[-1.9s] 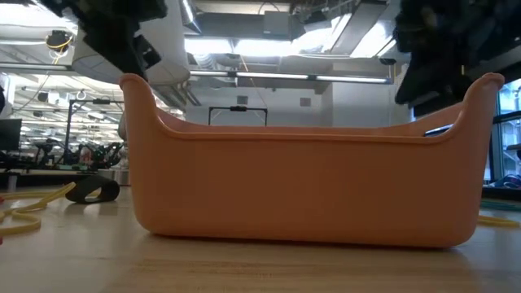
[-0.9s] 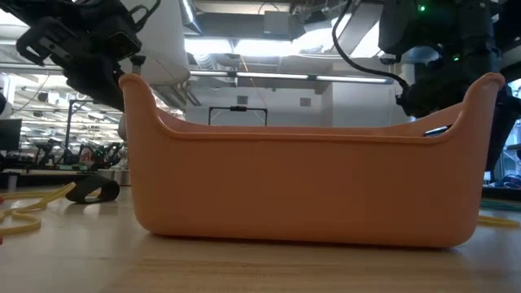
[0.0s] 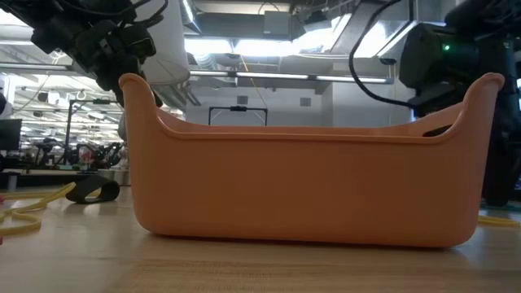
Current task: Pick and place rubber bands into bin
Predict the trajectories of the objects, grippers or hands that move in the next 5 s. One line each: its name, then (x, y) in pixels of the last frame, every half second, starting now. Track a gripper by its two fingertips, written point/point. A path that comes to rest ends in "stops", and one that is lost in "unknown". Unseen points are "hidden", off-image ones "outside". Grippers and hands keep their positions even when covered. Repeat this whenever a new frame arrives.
dark teal rubber band: (499, 206) (493, 181) (361, 81) (264, 90) (300, 87) (317, 97) hidden hidden hidden hidden hidden
robot's left gripper: (161, 105)/(161, 104) (161, 105)/(161, 104) (161, 105)/(161, 105) (157, 109)/(157, 108) (144, 120)/(144, 120) stops
robot's right gripper: (510, 218)/(513, 217) (501, 122)/(501, 122) (387, 16)/(388, 16) (304, 23)/(304, 23) (356, 39)/(357, 39) (355, 49)/(355, 49) (316, 119)/(316, 119) (333, 194)/(335, 194) (322, 190)/(338, 194) (357, 133)/(367, 138) (329, 68)/(329, 69)

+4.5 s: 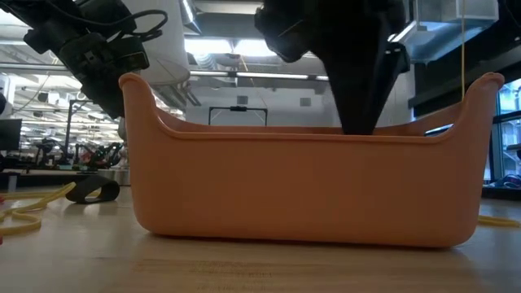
yellow rubber band: (45, 195) (45, 195) (45, 195) (45, 195) (45, 195) (45, 195) (44, 193) (94, 153) (217, 76) (297, 26) (252, 60)
robot's left gripper: (143, 121)/(143, 121) (143, 121)/(143, 121) (151, 98)/(151, 98) (122, 112)/(122, 112) (76, 161)/(78, 163) (68, 191)/(69, 195) (72, 184)/(72, 184) (134, 95)/(134, 95) (201, 12)/(201, 12) outside outside
robot's right gripper: (357, 133)/(367, 138) (329, 68)/(329, 69) (383, 57)/(383, 57) (454, 89)/(454, 89) (461, 90)/(460, 90) (459, 87)/(459, 87) (455, 79)/(455, 79) (455, 79)/(455, 80) (454, 78)/(454, 78) (453, 81)/(453, 82) (450, 85)/(449, 86)

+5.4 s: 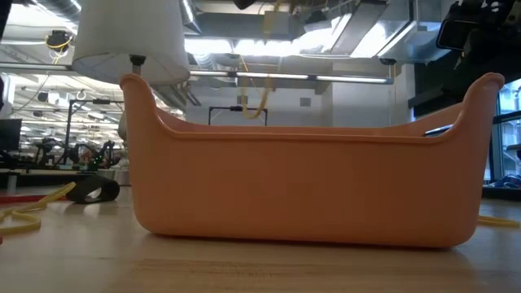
orange plastic bin: (310, 177) (310, 177) (310, 177) (318, 178) (331, 179) stops
yellow rubber band: (259, 67) (277, 55) (301, 83) hidden hidden hidden hidden hidden hidden hidden hidden
robot's left gripper: outside outside (265, 115)/(265, 115) (245, 188)/(246, 188) (260, 191)/(274, 186) (262, 89)/(276, 71) (224, 46)/(224, 46) (160, 73)/(159, 73) (144, 86)/(144, 86) stops
robot's right gripper: (450, 86)/(450, 86) (450, 87)/(450, 88) (453, 93)/(453, 94) (455, 96)/(454, 96) (457, 100)/(457, 100) (457, 100)/(457, 101) (422, 75)/(422, 76) (345, 72)/(345, 73) (305, 125)/(309, 126) (320, 168)/(333, 168) (326, 183)/(339, 182)

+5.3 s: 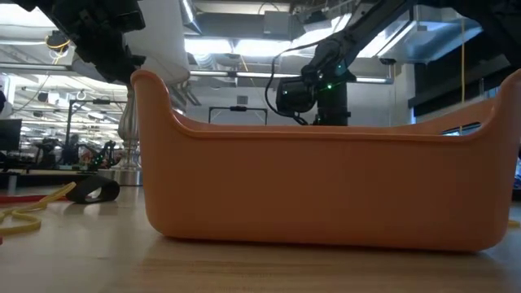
green rubber band: hidden hidden hidden (309, 96) (294, 30) (314, 28) (368, 114) hidden hidden hidden hidden
robot's left gripper: (143, 87)/(143, 87) (143, 87)/(143, 87) (143, 87)/(143, 87) (143, 87)/(143, 87) (143, 87)/(143, 87) (143, 88)/(143, 87) (144, 88)/(144, 88) (143, 88)/(143, 88) (143, 88)/(143, 88) (142, 88)/(142, 87) (157, 114)/(157, 114)
robot's right gripper: (329, 185)/(338, 184) (332, 190)/(339, 190) (335, 195)/(335, 195) (314, 117)/(314, 117) outside outside (367, 108)/(367, 108) (386, 187)/(386, 187) (374, 125)/(380, 138) (374, 39)/(381, 54) (421, 89)/(431, 105)

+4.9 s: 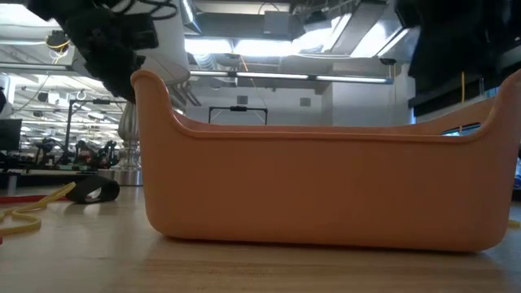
blue rubber band: hidden hidden hidden hidden hidden hidden (308, 59) (301, 128) hidden hidden hidden
robot's left gripper: (149, 108)/(149, 108) (198, 138)/(195, 138) (211, 175)/(215, 175) (201, 190)/(209, 191) (199, 198)/(200, 198) (230, 105)/(230, 105) (299, 22)/(299, 22) (279, 137)/(280, 132) (243, 59)/(241, 50) (187, 67)/(187, 67) (139, 106)/(139, 106)
robot's right gripper: (417, 75)/(425, 92) (435, 124)/(447, 136) (442, 128)/(449, 139) (453, 127)/(453, 136) (465, 126)/(459, 135) (471, 126)/(461, 135) (470, 125)/(459, 133) (479, 124)/(466, 134) (476, 121)/(464, 132) (392, 89)/(394, 104) (378, 127)/(391, 140)

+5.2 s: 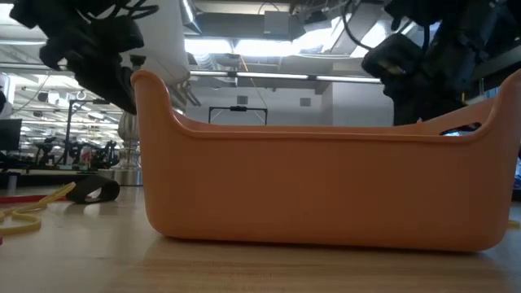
orange plastic bin: (331, 179) (331, 179) (330, 175) (331, 163) (339, 180) stops
yellow rubber band: (497, 221) (497, 221) (496, 222) (493, 222) hidden (372, 84) (405, 94) hidden hidden hidden hidden
robot's left gripper: (138, 113)/(138, 113) (144, 119)/(144, 119) (144, 120)/(144, 120) (145, 119)/(145, 119) (147, 117)/(147, 117) (148, 117)/(148, 117) (146, 116)/(146, 116) (146, 116)/(146, 116) (146, 116)/(145, 116) (135, 98)/(135, 98) (134, 98)/(134, 98)
robot's right gripper: (395, 145)/(411, 155) (403, 168)/(424, 172) (431, 207)/(456, 208) (459, 219)/(461, 220) (405, 130)/(405, 130) (321, 13)/(321, 14) (380, 93)/(380, 94) (388, 111)/(391, 121) (408, 65)/(410, 79) (463, 36)/(463, 37) outside

